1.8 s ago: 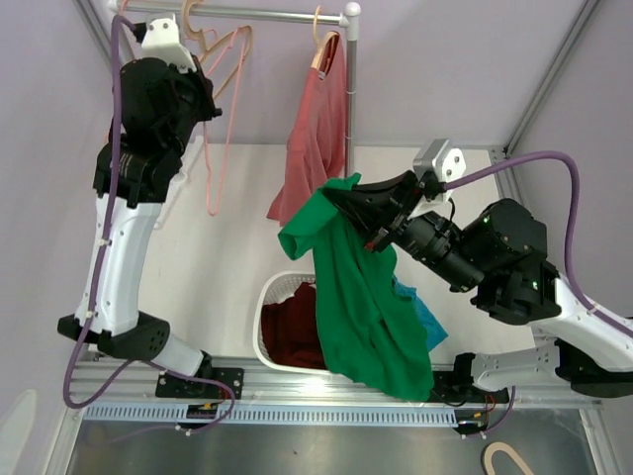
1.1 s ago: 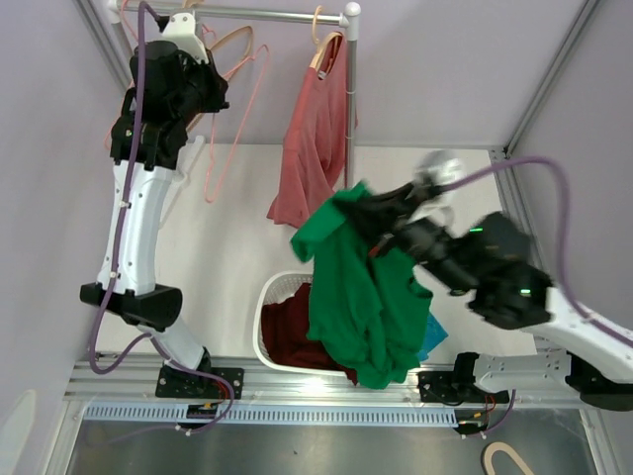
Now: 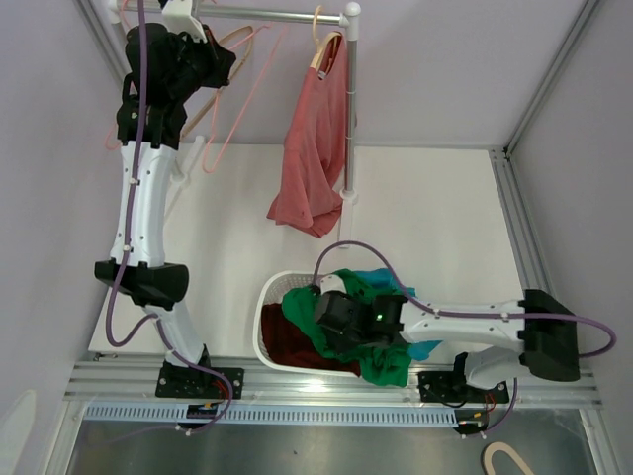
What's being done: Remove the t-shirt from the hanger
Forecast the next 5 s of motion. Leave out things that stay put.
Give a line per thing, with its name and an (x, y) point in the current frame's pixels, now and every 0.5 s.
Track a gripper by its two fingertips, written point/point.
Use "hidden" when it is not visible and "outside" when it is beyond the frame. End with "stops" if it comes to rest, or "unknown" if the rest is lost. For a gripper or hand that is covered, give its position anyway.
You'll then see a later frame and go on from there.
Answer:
salmon-pink t-shirt: (313, 146) (313, 146) (313, 146) (313, 146) (313, 146) (313, 146) (313, 146) (313, 146) (311, 147) (304, 152) (270, 189)
pink wire hanger: (237, 87) (247, 69) (252, 67) (249, 77) (243, 87) (239, 79) (236, 80) (239, 81) (243, 81) stops
beige plastic hanger: (316, 84) (316, 84) (316, 84) (316, 84) (316, 84) (316, 84) (316, 84) (316, 84) (314, 85) (302, 90) (255, 119)
robot's left gripper: (233, 56)/(233, 56) (242, 46)/(242, 46) (248, 44)/(248, 44) (249, 52)/(252, 52) (226, 44)/(238, 44) (294, 52)/(315, 59) (301, 48)/(323, 54) (313, 40)/(331, 45) (323, 35)/(323, 35) (310, 32)/(310, 32) (250, 65)/(250, 65)
robot's right gripper: (330, 344)/(338, 339) (327, 327)/(353, 312) (328, 327)/(354, 312) (326, 328)/(352, 313) (322, 332)/(348, 316) (320, 336)/(345, 319) (324, 335)/(349, 319) (330, 334)/(355, 319) (333, 333)/(357, 319) (329, 335)/(354, 320) (315, 316)/(344, 294)

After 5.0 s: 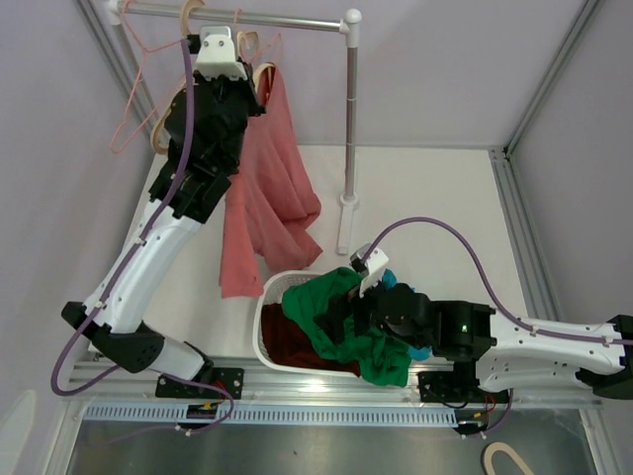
salmon-pink t-shirt: (267, 192) (283, 227) (289, 257) (300, 250) (300, 244) (297, 222) (312, 169) (321, 207) (322, 295) (321, 304) (319, 302)
beige plastic hanger: (251, 121) hidden hidden (294, 124) (253, 187) (203, 240) (220, 233) (245, 212) (252, 180) (253, 183) (259, 208)
robot's left gripper: (250, 66)/(250, 66) (259, 116)/(259, 116) (253, 126)/(253, 126) (273, 76)/(273, 76) (270, 126)/(270, 126) (207, 177)/(207, 177) (222, 169)/(222, 169) (245, 168)/(245, 168) (254, 110)/(254, 110) (254, 125)/(254, 125) (274, 154)/(274, 154)
robot's right gripper: (315, 316)/(344, 293) (279, 289)/(308, 259) (289, 286)/(289, 286) (318, 334)/(318, 334) (324, 241)/(324, 241) (298, 182)/(298, 182) (295, 59)/(295, 59) (320, 65)/(320, 65) (317, 302)/(317, 302) (332, 318)/(332, 318) (328, 305)/(328, 305)

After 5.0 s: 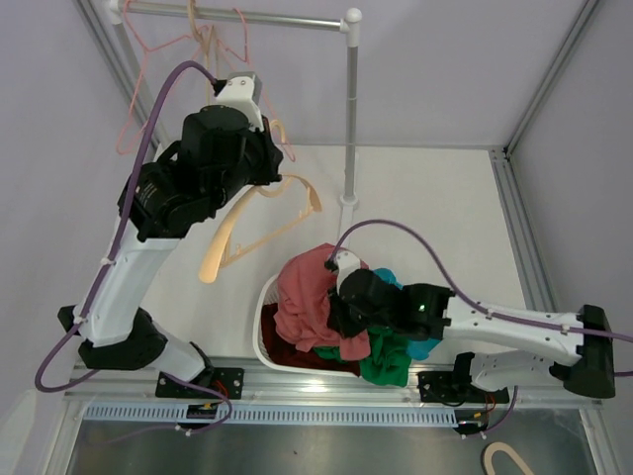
pink wire hanger: (256, 87) (255, 87) (251, 87) (249, 87) (249, 83) (251, 78) (255, 72) (259, 66) (264, 79) (269, 76) (272, 74)
beige plastic hanger: (259, 210) (293, 185) (303, 155) (307, 122) (278, 90) (282, 85) (277, 78) (273, 71) (286, 75) (292, 70) (299, 72)
white and metal clothes rack: (247, 113) (247, 113) (247, 113) (247, 113) (248, 109) (255, 102) (256, 99) (257, 96) (259, 103) stops
robot's left gripper: (280, 154)/(280, 154) (316, 128)/(316, 128) (311, 110)/(311, 110) (291, 51)/(291, 51) (264, 29)/(264, 29) (276, 29)/(276, 29) (281, 48)/(281, 48) (259, 13)/(259, 13) (282, 18)/(282, 18) (282, 5)/(282, 5) (295, 14)/(295, 14)
robot's right gripper: (329, 321)/(329, 321) (325, 340)/(344, 330) (337, 320)/(369, 306) (351, 310)/(382, 298) stops

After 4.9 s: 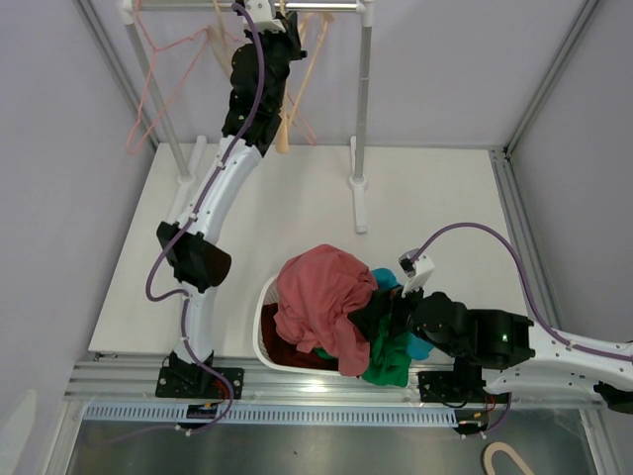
robot's left gripper: (295, 14)/(295, 14) (296, 13)/(296, 13) (297, 13)/(297, 13) (297, 14)/(299, 14) (293, 15)/(305, 15) (288, 17)/(319, 18) (288, 26)/(323, 28) (254, 15)/(300, 17) (219, 136)/(259, 140) (159, 243)/(193, 254) unknown
robot's right gripper: (349, 313)/(379, 300) (349, 314)/(379, 301) (349, 314)/(378, 301) (348, 314)/(377, 301) (347, 314)/(376, 302) (348, 314)/(377, 301) (348, 315)/(377, 302) (346, 317)/(375, 304) (349, 299)/(379, 282) (371, 275)/(404, 258) unknown

